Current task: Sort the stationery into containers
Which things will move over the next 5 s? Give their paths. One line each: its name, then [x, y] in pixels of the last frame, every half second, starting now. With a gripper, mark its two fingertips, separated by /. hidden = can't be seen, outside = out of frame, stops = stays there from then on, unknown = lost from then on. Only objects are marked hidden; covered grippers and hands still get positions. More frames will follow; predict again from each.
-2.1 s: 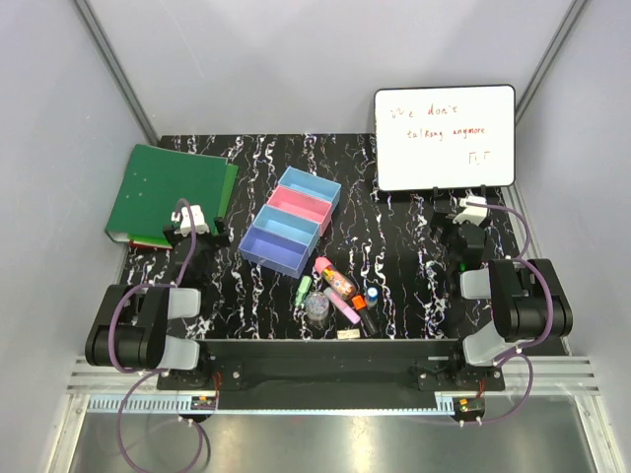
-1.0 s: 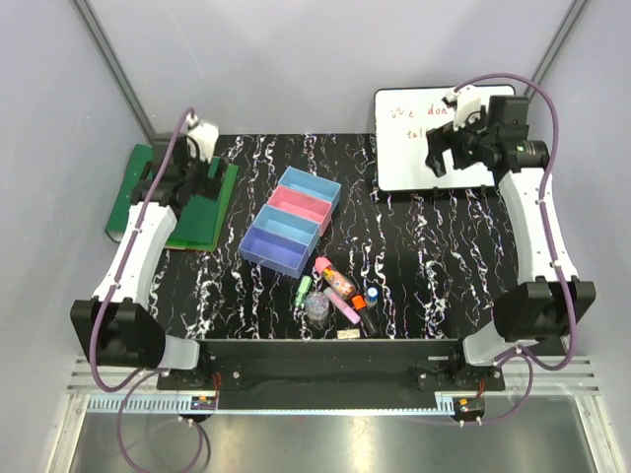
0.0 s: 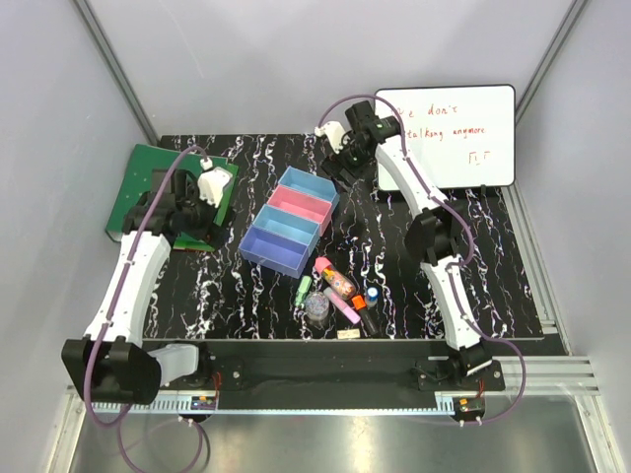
blue and pink four-compartment organizer: [291, 222] [288, 219] [286, 217] [295, 228] [304, 236] [309, 223] [314, 212] [321, 214] stops
robot's left gripper: [199, 219]/[229, 236] [200, 224]/[229, 243] [198, 223]/[227, 244] [197, 225]/[226, 247] [213, 245]/[239, 262] [234, 230]/[260, 243] [244, 227]/[270, 241] [244, 225]/[270, 239] [241, 221]/[268, 236] [231, 217]/[259, 236] [219, 220]/[246, 244]
robot's right gripper: [339, 192]/[355, 172] [331, 189]/[346, 167] [332, 189]/[332, 189] [349, 209]/[349, 209] [360, 221]/[360, 221] [363, 208]/[363, 208] [363, 216]/[363, 216] [379, 224]/[379, 224] [368, 226]/[387, 224] [375, 221]/[398, 208] [383, 274]/[393, 253]

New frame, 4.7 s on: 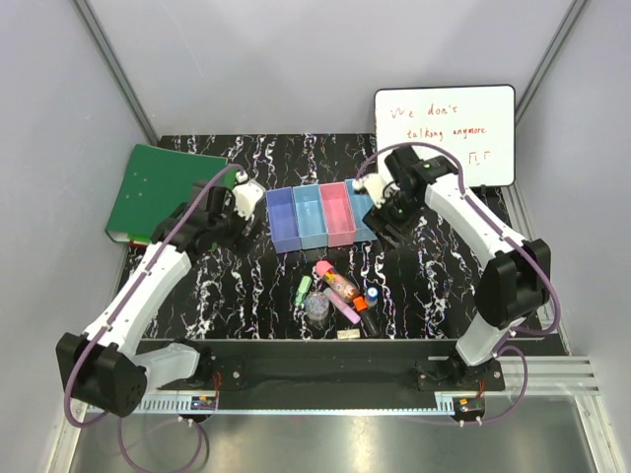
small blue-capped bottle: [371, 297] [371, 297] [371, 297] [371, 297] [371, 295] [371, 272] [365, 218] [362, 197] stops
robot's left gripper: [223, 222]/[251, 243] [218, 228]/[244, 253] [211, 233]/[239, 258] [210, 233]/[238, 257] [209, 229]/[238, 253] [209, 228]/[238, 253] [211, 229]/[239, 253] [211, 230]/[240, 254] [213, 231]/[241, 256] stops
robot's right gripper: [385, 251]/[400, 232] [381, 287]/[387, 264] [381, 298]/[383, 273] [373, 303]/[374, 279] [373, 290]/[373, 286] [373, 273]/[373, 266] [362, 202]/[365, 195] [359, 205]/[362, 199] [361, 203]/[363, 197] [359, 201]/[365, 188] [362, 182]/[370, 167]

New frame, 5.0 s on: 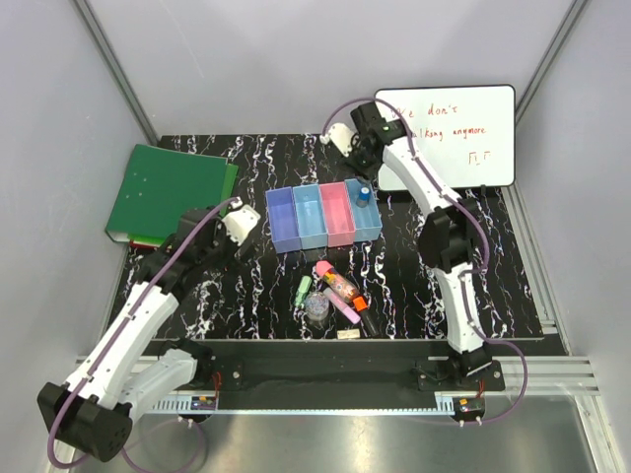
clear round jar of paper clips: [317, 306] [317, 306] [317, 306] [317, 306] [317, 306] [316, 306] [314, 305] [313, 303] [313, 302] [316, 296] [317, 253]
colorful tube with pink cap: [337, 281] [337, 281] [337, 281] [337, 281] [337, 281] [337, 281] [337, 281] [337, 281] [337, 282] [339, 280] [354, 262]
robot's left gripper: [215, 235]/[243, 259] [218, 242]/[243, 268] [200, 240]/[232, 260] [186, 243]/[222, 257] [172, 238]/[210, 250] [169, 233]/[208, 244] [168, 231]/[207, 243] [168, 230]/[207, 242] [169, 231]/[208, 243] [174, 232]/[212, 245] [196, 236]/[230, 253]
robot's right gripper: [362, 182]/[370, 167] [374, 230]/[378, 212] [350, 267]/[348, 246] [334, 295]/[326, 274] [324, 309]/[316, 290] [319, 317]/[311, 298] [316, 312]/[308, 292] [312, 309]/[304, 289] [312, 311]/[304, 291] [313, 307]/[306, 288] [316, 264]/[317, 242]

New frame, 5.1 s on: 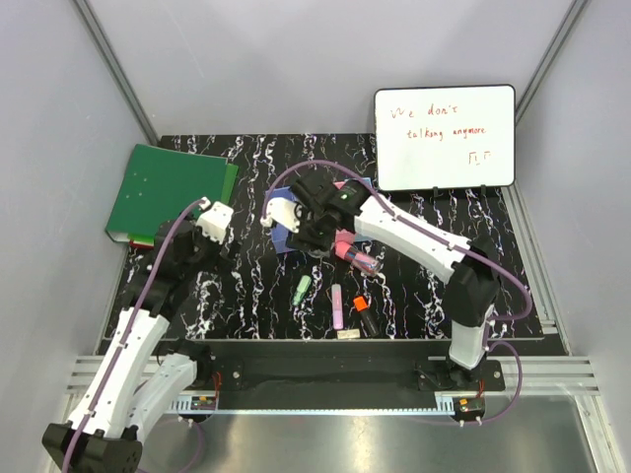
clear round jar of paper clips: [317, 244] [354, 201] [364, 204] [367, 210] [367, 210] [367, 212] [367, 214] hidden hidden hidden hidden
robot's left gripper: [200, 235]/[233, 252] [205, 234]/[237, 252] [205, 234]/[238, 252] [205, 232]/[237, 250] [205, 232]/[237, 250] [205, 232]/[238, 250] [205, 232]/[238, 250] [205, 230]/[237, 249] [202, 226]/[234, 249] [205, 225]/[236, 248] [210, 224]/[240, 247]
robot's right gripper: [315, 252]/[318, 230] [346, 207]/[355, 188] [356, 208]/[364, 190] [361, 218]/[368, 200] [360, 219]/[368, 201] [361, 220]/[368, 200] [365, 213]/[372, 192] [371, 214]/[378, 192] [370, 255]/[373, 235] [368, 263]/[371, 245] [367, 264]/[371, 247]

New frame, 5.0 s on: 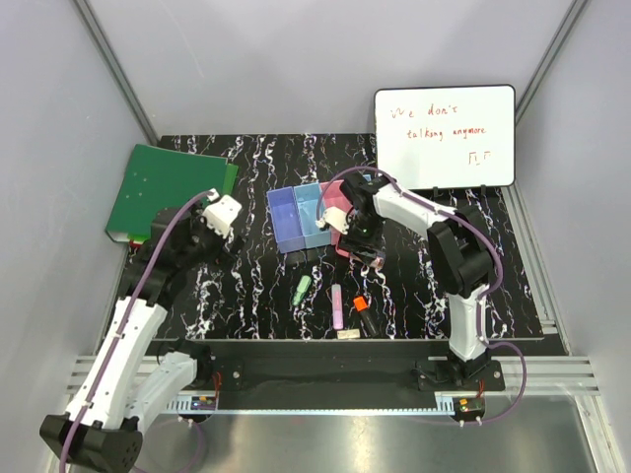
colorful tube with pink cap: [360, 255] [360, 254] [367, 240] [354, 221] hidden [313, 207] [313, 207] hidden hidden hidden [323, 192]
robot's left gripper: [209, 224]/[240, 247] [220, 222]/[249, 244] [235, 219]/[262, 238] [257, 212]/[281, 228] [290, 206]/[304, 215] [317, 197]/[326, 209] [326, 199]/[334, 211] [332, 194]/[337, 201] [331, 196]/[335, 204] [325, 202]/[330, 210] [311, 183]/[318, 194]
robot's right gripper: [367, 263]/[371, 246] [368, 263]/[371, 249] [371, 255]/[376, 240] [366, 229]/[371, 212] [356, 220]/[362, 202] [351, 218]/[356, 199] [351, 215]/[356, 196] [348, 213]/[353, 195] [346, 218]/[353, 194] [345, 221]/[353, 191] [365, 186]/[389, 155]

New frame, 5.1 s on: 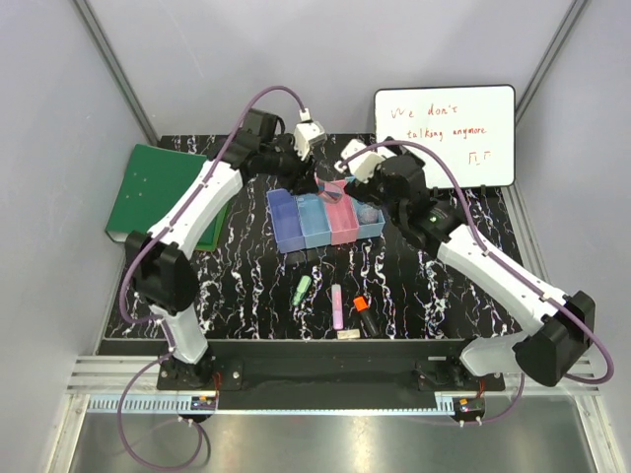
robot's left gripper: [312, 179]/[319, 190] [315, 175]/[321, 187] [323, 175]/[328, 188] [328, 186]/[332, 198] [328, 177]/[335, 194] [327, 171]/[338, 193] [312, 144]/[332, 173] [258, 200]/[284, 227] [228, 214]/[258, 239] [220, 215]/[252, 238] [221, 212]/[252, 236]
robot's right gripper: [373, 181]/[399, 152] [388, 183]/[416, 156] [392, 190]/[420, 163] [393, 189]/[422, 162] [394, 194]/[422, 167] [393, 195]/[421, 169] [392, 205]/[418, 176] [384, 265]/[392, 230] [385, 283]/[376, 251] [368, 290]/[371, 257] [367, 305]/[377, 276]

